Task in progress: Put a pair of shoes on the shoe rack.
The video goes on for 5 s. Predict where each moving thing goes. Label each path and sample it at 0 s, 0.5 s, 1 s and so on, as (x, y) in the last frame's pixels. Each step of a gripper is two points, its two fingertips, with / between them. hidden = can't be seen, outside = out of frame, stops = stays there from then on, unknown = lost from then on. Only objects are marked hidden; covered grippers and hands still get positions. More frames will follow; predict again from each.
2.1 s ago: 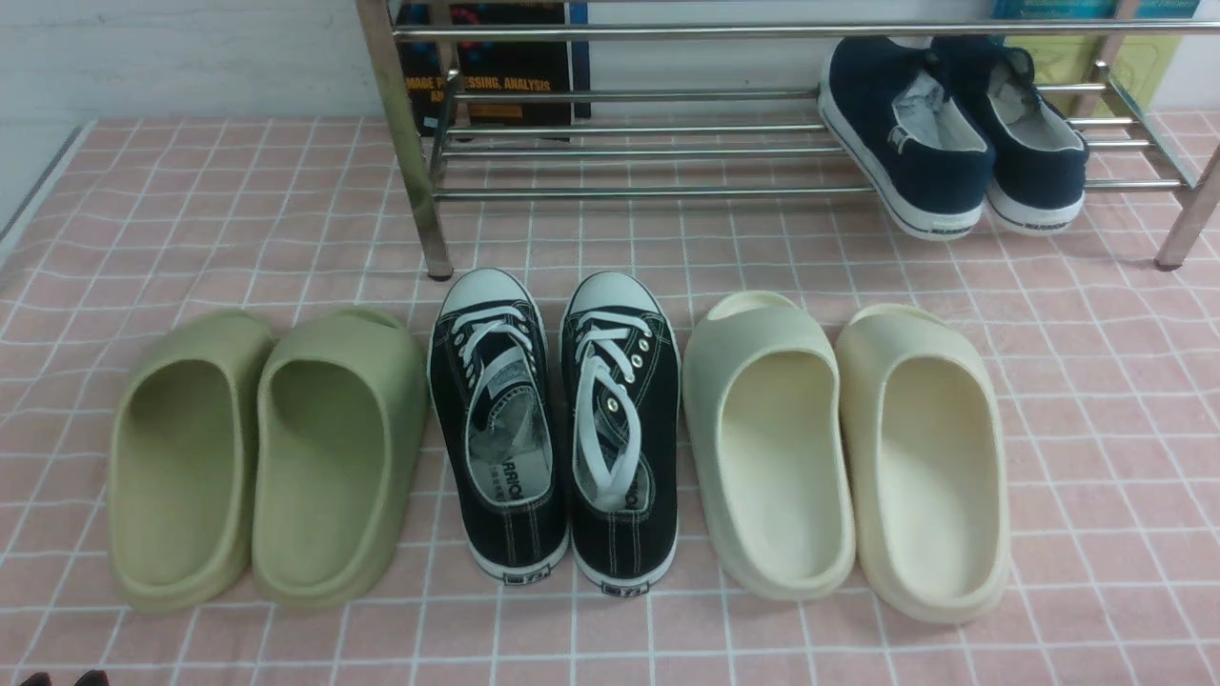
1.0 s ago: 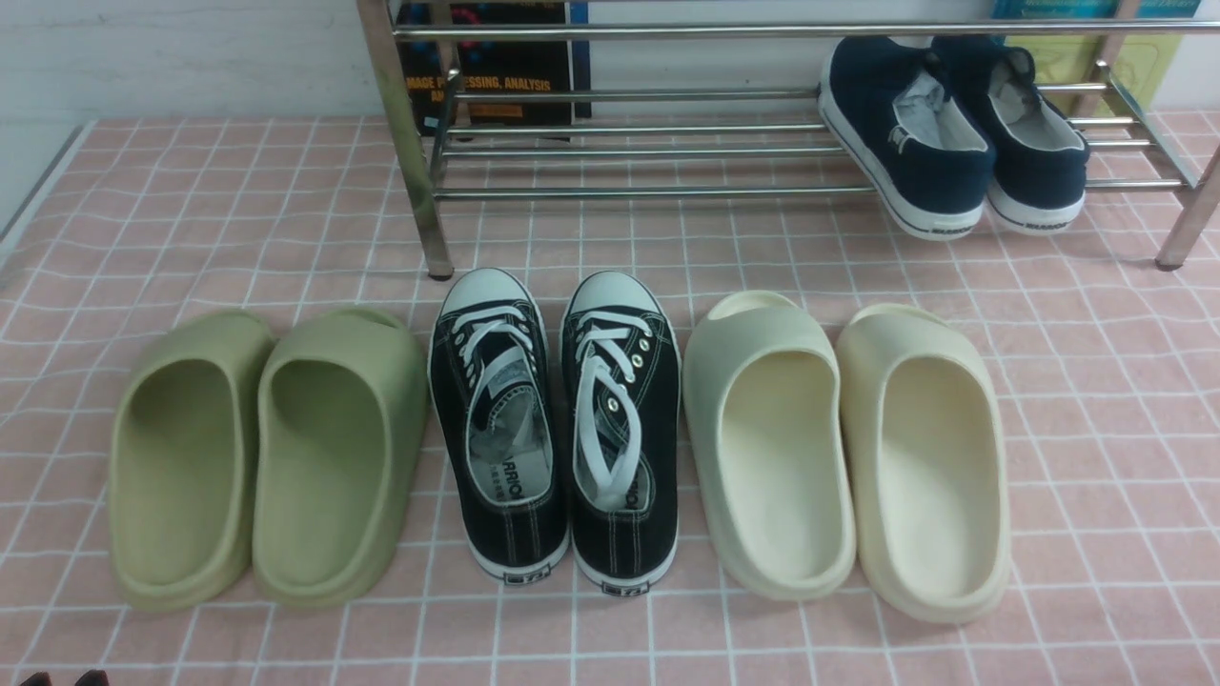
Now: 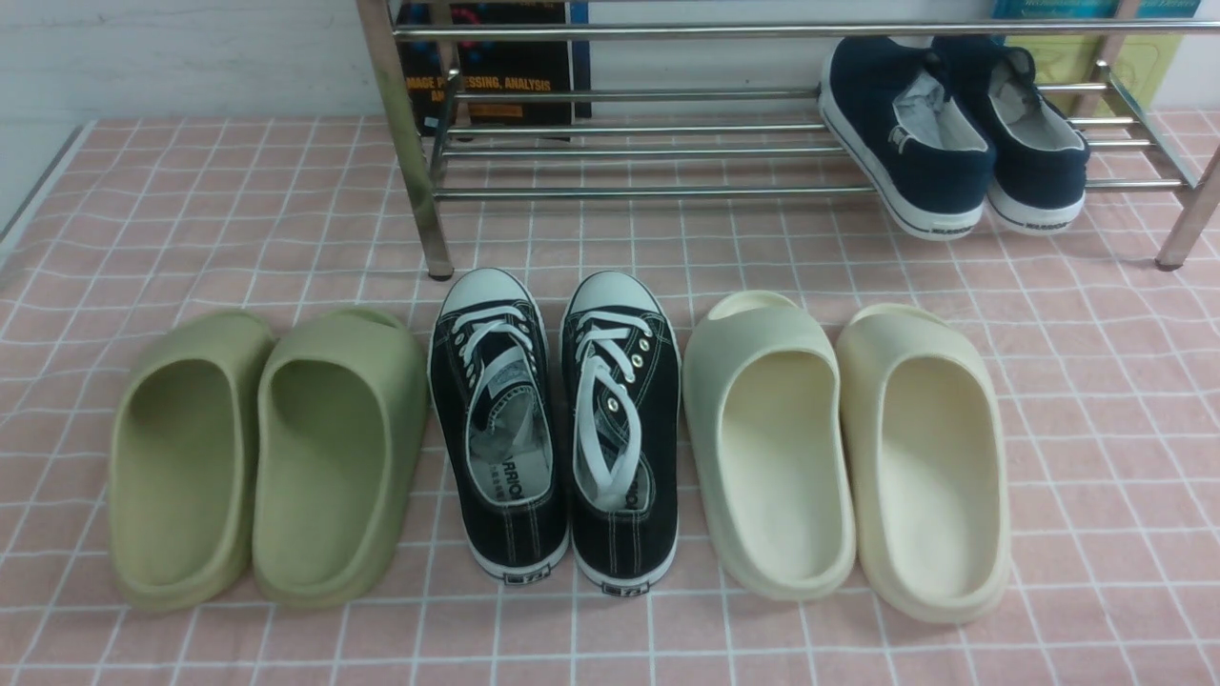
black canvas sneaker with white laces: (498, 427) (498, 427) (498, 427) (498, 427) (498, 427) (498, 380) (498, 333) (554, 223) (553, 174) (552, 147) (549, 152)
robot's left gripper: outside outside outside (457, 373)/(481, 371) (456, 402)/(535, 415) (489, 457)/(497, 458) (486, 307)/(488, 307) (564, 188)/(566, 188) (555, 129)/(557, 128) (550, 121)/(567, 116) (536, 157)/(587, 149)

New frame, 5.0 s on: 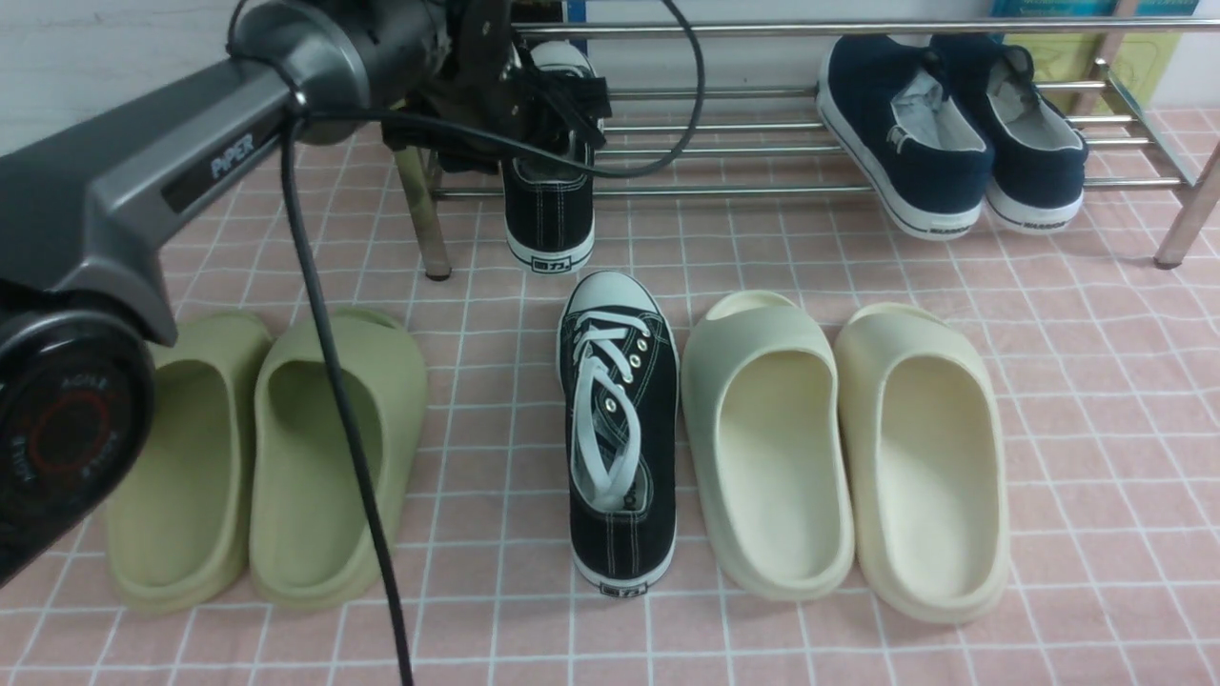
black canvas sneaker with white laces: (620, 433) (620, 433) (620, 433) (620, 433) (620, 433) (620, 433) (620, 433) (618, 422) (626, 355) (689, 255) (685, 197)
robot's left gripper: (536, 157)/(587, 149) (576, 284)/(576, 284) (601, 230)/(601, 230) (585, 247)/(587, 246) (590, 196)/(594, 197) (644, 352)/(651, 354) (615, 376)/(689, 392) (624, 445)/(646, 449) (634, 326)/(644, 328) (723, 240)/(733, 240) (722, 163)/(732, 164)

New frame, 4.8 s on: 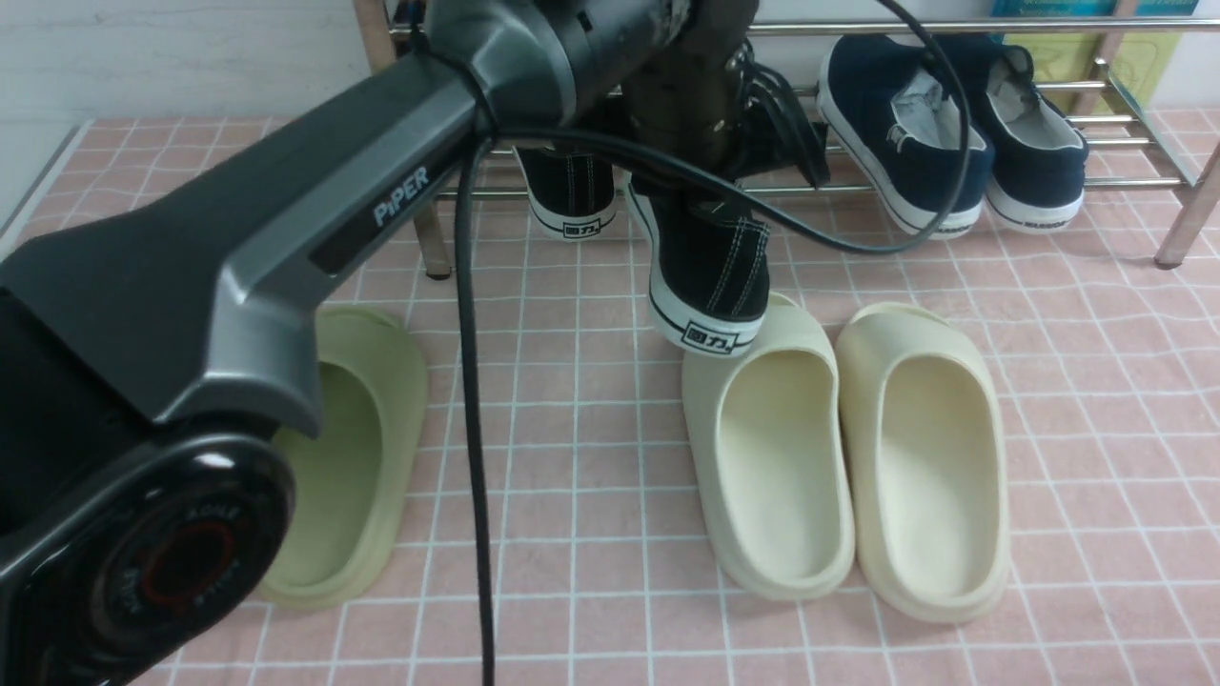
black canvas sneaker with white laces: (692, 221) (675, 160) (679, 149) (708, 141) (672, 140) (668, 145) (665, 149) (665, 149) (665, 147) (666, 137) (659, 134)
robot's left gripper: (724, 193)/(734, 194) (701, 133)/(709, 133) (709, 129)/(717, 128) (743, 107)/(751, 106) (702, 126)/(710, 126) (691, 122)/(727, 118) outside (776, 308)/(776, 308) (733, 233)/(733, 234) (748, 200)/(749, 200) (702, 196)/(704, 196)

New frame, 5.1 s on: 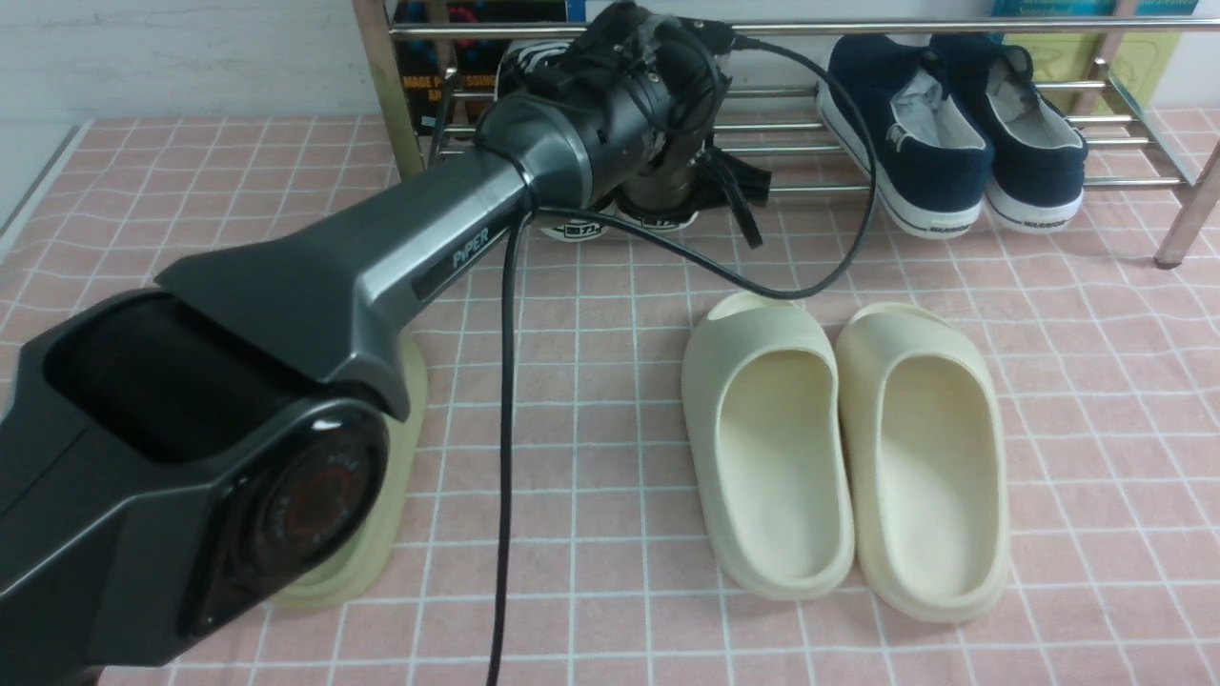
robot's left gripper: (706, 203)/(708, 203) (696, 204)/(699, 205) outside outside outside outside (28, 508)/(31, 514) outside outside outside outside

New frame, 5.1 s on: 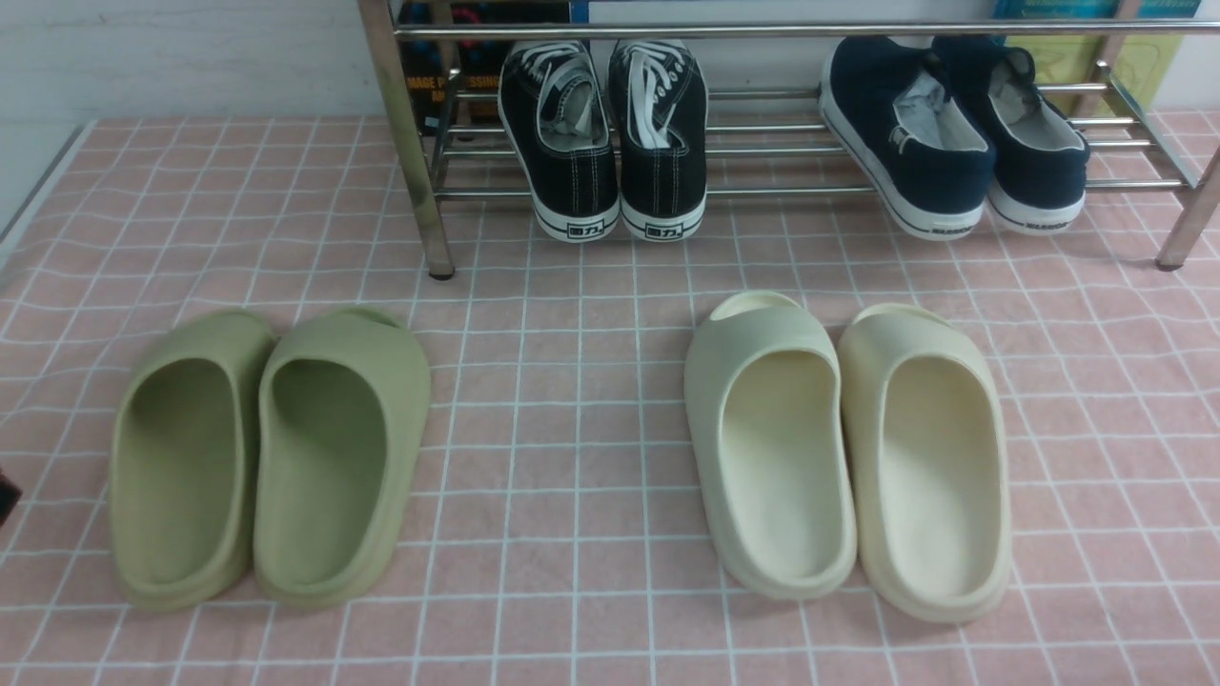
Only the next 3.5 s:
robot's left gripper: outside outside outside/(3, 503) (109, 683)/(113, 683) stops

